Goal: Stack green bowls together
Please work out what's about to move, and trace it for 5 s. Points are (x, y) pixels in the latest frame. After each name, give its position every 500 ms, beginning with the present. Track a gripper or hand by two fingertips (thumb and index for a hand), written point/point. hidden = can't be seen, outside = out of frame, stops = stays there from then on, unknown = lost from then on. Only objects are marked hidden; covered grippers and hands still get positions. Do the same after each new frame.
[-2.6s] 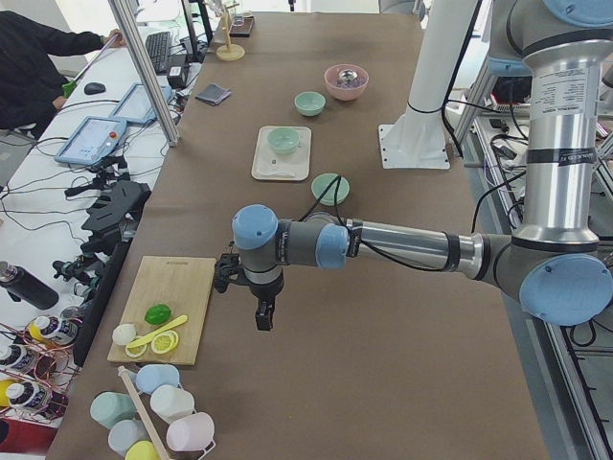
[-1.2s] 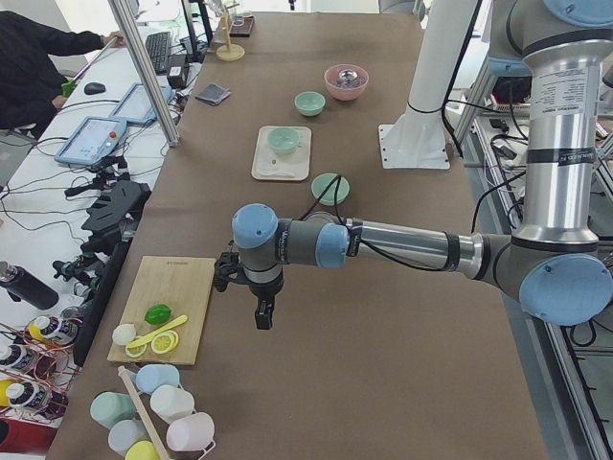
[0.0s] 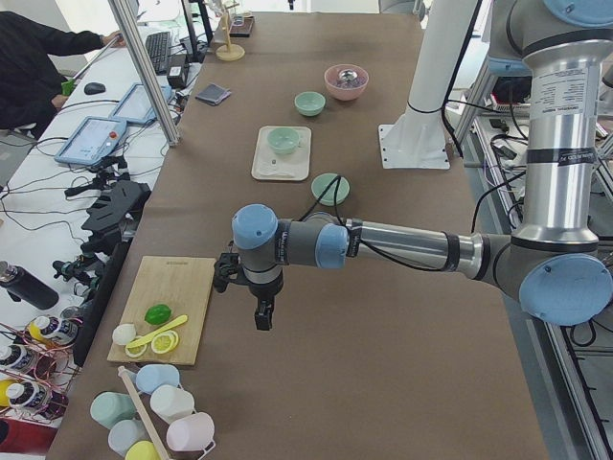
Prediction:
robot's left gripper: (268, 325)/(274, 293) (267, 324)/(273, 292) (267, 323)/(273, 290) (264, 320)/(271, 288) (262, 317)/(269, 285) (256, 306)/(264, 274) (247, 276)/(255, 247) (251, 255)/(258, 227) stops
robot's right gripper: (292, 11)/(294, 2) (292, 10)/(293, 2) (292, 10)/(293, 2) (291, 10)/(293, 2) (291, 10)/(293, 2) (291, 11)/(292, 3) (291, 29)/(293, 20) (293, 46)/(291, 38) (295, 69)/(289, 61) (298, 85)/(289, 77) (303, 93)/(292, 86)

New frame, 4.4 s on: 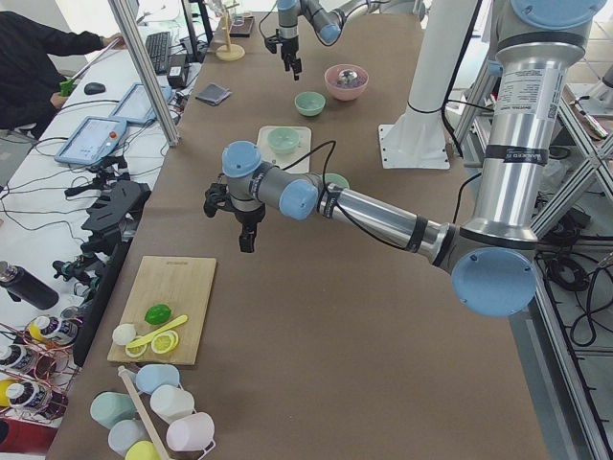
green bowl: (309, 103) (309, 103) (309, 103) (309, 103) (303, 95) (296, 88) (290, 83) (283, 78) stops
green bowl: (329, 189) (329, 189) (329, 189) (329, 189) (329, 189) (329, 189) (329, 189) (329, 189) (329, 187) (328, 185) (315, 159)
robot's left gripper: (251, 250)/(258, 223) (251, 251)/(258, 224) (252, 252)/(259, 224) (252, 253)/(259, 226) (252, 252)/(258, 225) (263, 228)/(267, 203) (296, 203)/(298, 181) (313, 205)/(314, 186) (320, 207)/(321, 193) (326, 199)/(327, 196) (319, 179)/(319, 178)
robot's right gripper: (297, 82)/(288, 73) (302, 91)/(291, 83) (305, 98)/(295, 92) (304, 100)/(299, 97) (301, 97)/(300, 96) (289, 82)/(289, 81) (283, 73)/(283, 73) stops

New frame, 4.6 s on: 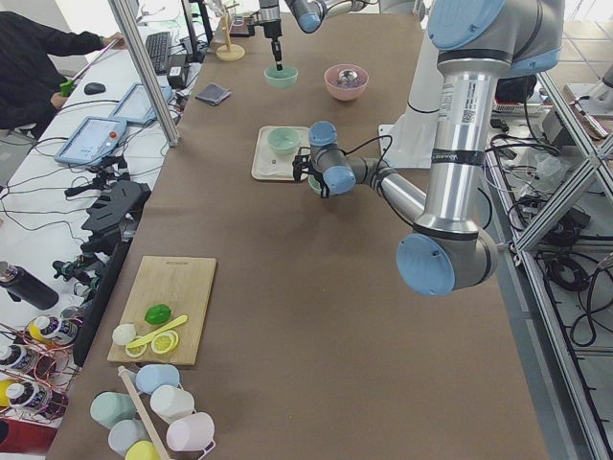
green bowl: (326, 182) (311, 151) (296, 123) (290, 127) (284, 130) (281, 133) stops
robot's left gripper: (326, 195)/(326, 194) (314, 166)/(314, 165) (300, 136)/(299, 136) (283, 138)/(283, 137) (283, 141)/(283, 140) (285, 142)/(284, 142) (285, 144)/(285, 143) stops

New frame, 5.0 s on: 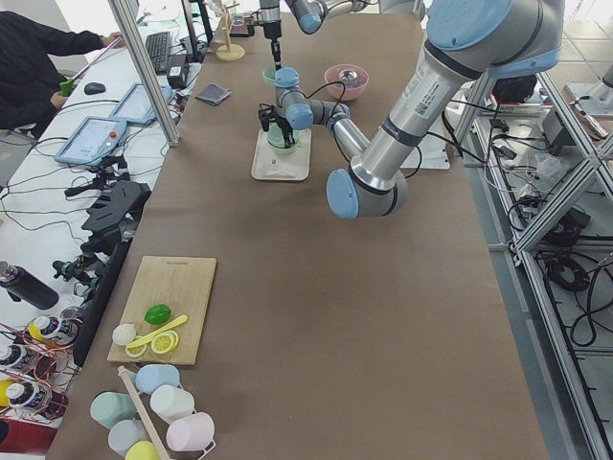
robot's left gripper: (288, 148)/(287, 147) (287, 147)/(287, 146) (286, 148)/(286, 147) (286, 148)/(285, 147) (285, 151)/(281, 137) (278, 151)/(273, 133) (275, 168)/(274, 149) (274, 172)/(273, 153) stops
robot's right gripper: (280, 72)/(279, 72) (280, 72)/(279, 72) (280, 72)/(280, 72) (280, 72)/(280, 72) (280, 72)/(280, 72) (279, 76)/(279, 76) (275, 93)/(274, 93) (278, 108)/(278, 107) (280, 117)/(280, 116) stops

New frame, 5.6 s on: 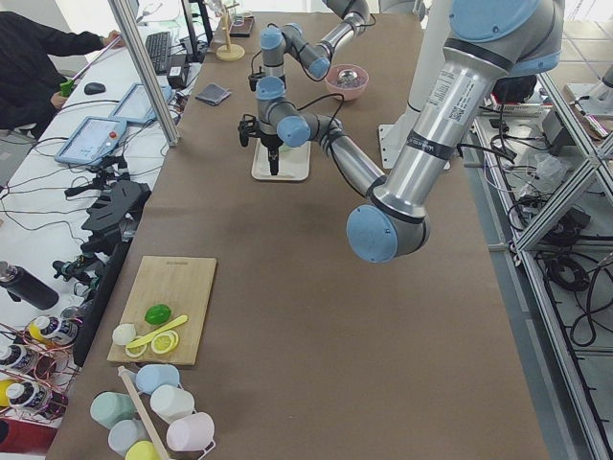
hand on the left: (62, 93)/(66, 99) (62, 93)/(66, 99) (62, 93)/(66, 99) (62, 93)/(66, 99) (62, 93)/(66, 99) (62, 93)/(66, 99) (62, 93)/(66, 99) (62, 93)/(66, 99) (62, 93)/(66, 99) (65, 90)/(69, 95) (70, 84)/(75, 88)
robot's left gripper: (274, 174)/(273, 155) (274, 175)/(273, 156) (274, 176)/(273, 157) (273, 176)/(272, 157) (263, 180)/(263, 161) (231, 209)/(238, 187) (227, 251)/(237, 225) (239, 272)/(248, 244) (243, 282)/(250, 253) (247, 289)/(251, 259) (244, 316)/(248, 282)
robot's right gripper: (281, 121)/(281, 120) (281, 122)/(281, 122) (281, 123)/(281, 121) (281, 124)/(280, 117) (275, 114)/(275, 104) (276, 82)/(275, 72) (278, 40)/(274, 30) (285, 15)/(281, 5) outside outside (303, 1)/outside

